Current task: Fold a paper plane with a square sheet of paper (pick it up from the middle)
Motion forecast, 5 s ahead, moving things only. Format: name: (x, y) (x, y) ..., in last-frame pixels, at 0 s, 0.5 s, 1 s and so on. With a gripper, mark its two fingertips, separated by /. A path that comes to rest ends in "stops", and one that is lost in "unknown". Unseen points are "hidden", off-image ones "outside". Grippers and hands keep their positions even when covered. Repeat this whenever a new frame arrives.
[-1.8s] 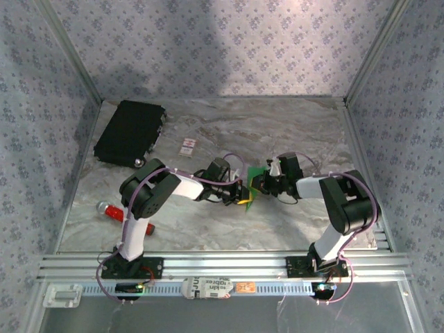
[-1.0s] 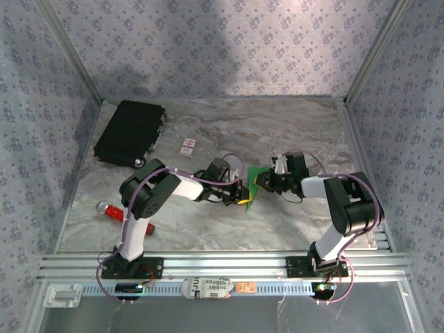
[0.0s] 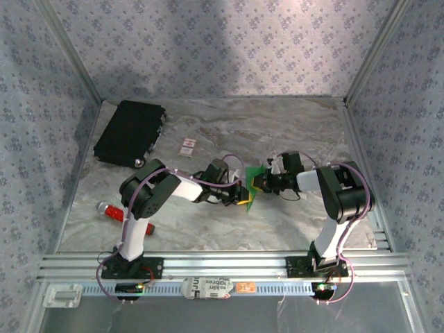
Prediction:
robot's left gripper: (251, 200)/(251, 200) (250, 203)/(250, 203) (249, 205)/(249, 205) (249, 207)/(249, 206) (248, 208)/(248, 208) (248, 210)/(248, 210) (247, 212)/(247, 212) (242, 212)/(242, 212) (258, 192)/(258, 192) (258, 197)/(258, 197) (255, 204)/(255, 204)

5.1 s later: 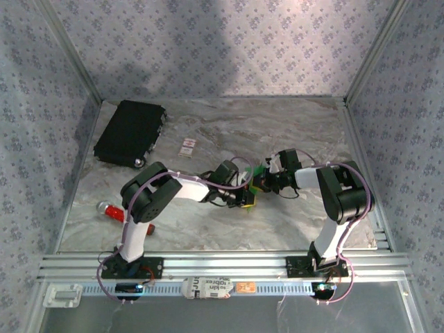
robot's left gripper: (255, 205)/(255, 205) (252, 209)/(252, 209) (244, 220)/(244, 220) (255, 193)/(255, 193) (256, 195)/(256, 195) (252, 199)/(252, 199) (248, 202)/(248, 202) (247, 202)/(247, 202) (248, 202)/(248, 202) (248, 202)/(248, 202) (255, 194)/(255, 194)
robot's right gripper: (251, 185)/(251, 185) (251, 185)/(251, 185) (252, 185)/(252, 185) (252, 185)/(252, 185) (252, 185)/(252, 185) (253, 185)/(253, 185) (257, 179)/(258, 180) (252, 183)/(253, 183) stops

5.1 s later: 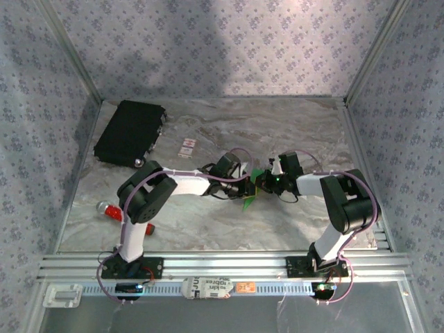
robot's left gripper: (256, 194)/(256, 194) (255, 200)/(255, 200) (255, 200)/(255, 200) (256, 200)/(256, 200) (256, 200)/(256, 200) (256, 200)/(256, 200) (256, 200)/(256, 200) (256, 201)/(256, 201) (252, 206)/(252, 206) (245, 214)/(245, 214) (259, 194)/(259, 194)
robot's right gripper: (255, 184)/(255, 184) (256, 184)/(257, 185) (255, 178)/(256, 179) (258, 182)/(259, 183) (265, 177)/(266, 178) (275, 170)/(276, 171) (264, 170)/(265, 171) (258, 187)/(258, 187) stops

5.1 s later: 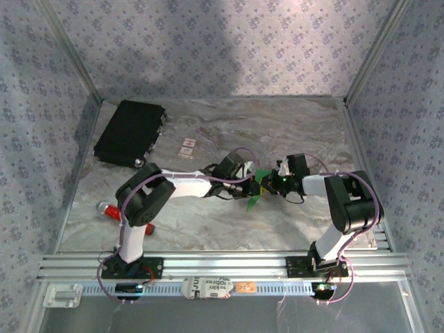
robot's left gripper: (261, 194)/(261, 194) (258, 203)/(258, 203) (248, 216)/(248, 216) (243, 206)/(243, 205) (257, 193)/(257, 193) (257, 199)/(257, 199) (257, 199)/(257, 199) (257, 199)/(257, 199) (254, 201)/(257, 200) (243, 190)/(246, 189) (246, 197)/(250, 196)
robot's right gripper: (260, 185)/(260, 186) (260, 185)/(260, 185) (260, 185)/(260, 185) (260, 185)/(260, 185) (260, 185)/(260, 185) (262, 183)/(263, 183) (264, 179)/(264, 179) (279, 160)/(279, 160) (275, 166)/(276, 167) (264, 186)/(266, 188) (262, 189)/(264, 191)

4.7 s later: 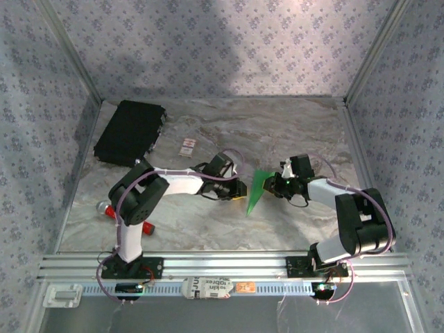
green folded paper: (259, 187) (259, 188) (260, 187) (260, 187) (248, 186) (232, 185) (221, 185) (222, 187) (223, 188) stops
robot's left gripper: (243, 196)/(247, 195) (247, 199)/(251, 198) (250, 199)/(254, 198) (253, 200)/(257, 199) (249, 199)/(249, 199) (225, 189)/(225, 189) (219, 193)/(220, 193) (219, 196)/(221, 196) (220, 198)/(222, 197) stops
robot's right gripper: (263, 187)/(265, 189) (261, 192)/(263, 193) (260, 194)/(262, 195) (260, 194)/(262, 195) (263, 194)/(265, 195) (261, 186)/(263, 187) (253, 189)/(256, 190) stops

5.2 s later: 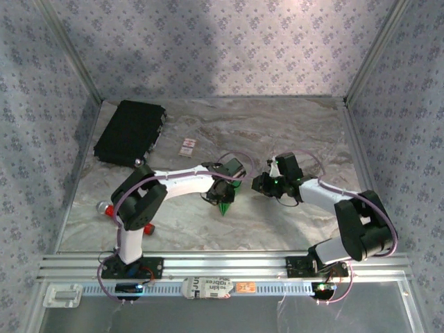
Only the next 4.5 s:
robot's left gripper: (220, 198)/(226, 199) (221, 199)/(230, 199) (221, 196)/(232, 195) (216, 186)/(227, 185) (167, 181)/(186, 175) (122, 172)/(147, 165) (122, 168)/(146, 165) (126, 163)/(149, 160) stops
robot's right gripper: (251, 187)/(254, 188) (255, 184)/(258, 185) (262, 180)/(264, 182) (277, 171)/(284, 175) (297, 158)/(317, 165) (293, 162)/(317, 163) (294, 164)/(317, 163) (297, 160)/(320, 161) stops

